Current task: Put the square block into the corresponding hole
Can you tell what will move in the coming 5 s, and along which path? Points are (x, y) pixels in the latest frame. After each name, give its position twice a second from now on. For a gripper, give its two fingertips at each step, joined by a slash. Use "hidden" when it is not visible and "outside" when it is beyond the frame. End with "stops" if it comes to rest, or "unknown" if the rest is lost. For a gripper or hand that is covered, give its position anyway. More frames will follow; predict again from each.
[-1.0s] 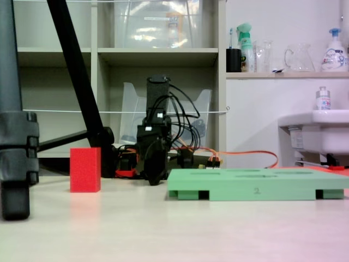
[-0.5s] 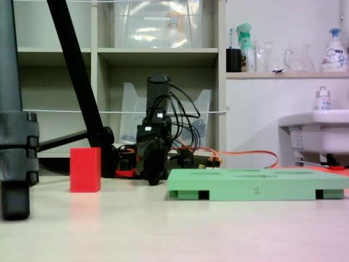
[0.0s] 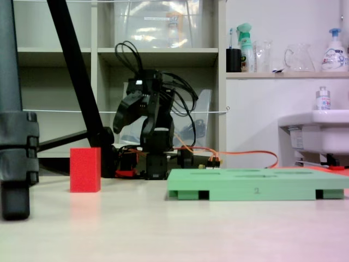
red square block: (85, 170) (85, 170) (85, 170) (101, 158) (118, 145) (156, 135) (199, 138) (202, 150) (206, 155) (206, 160) (206, 166)
gripper: (120, 138)/(140, 139) (96, 117)/(123, 120) (72, 148)/(110, 149) (66, 167)/(103, 166) (86, 166)/(107, 166) (158, 120)/(179, 119) (187, 133)/(208, 132) (188, 147)/(210, 146) (194, 157)/(216, 156) (185, 169)/(219, 169) (180, 107)/(214, 101)

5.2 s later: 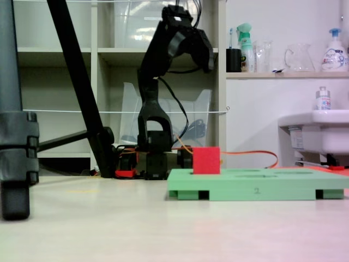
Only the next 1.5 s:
gripper: (175, 63)/(204, 69) (131, 124)/(149, 141) (148, 174)/(152, 189) (149, 174)/(153, 189)

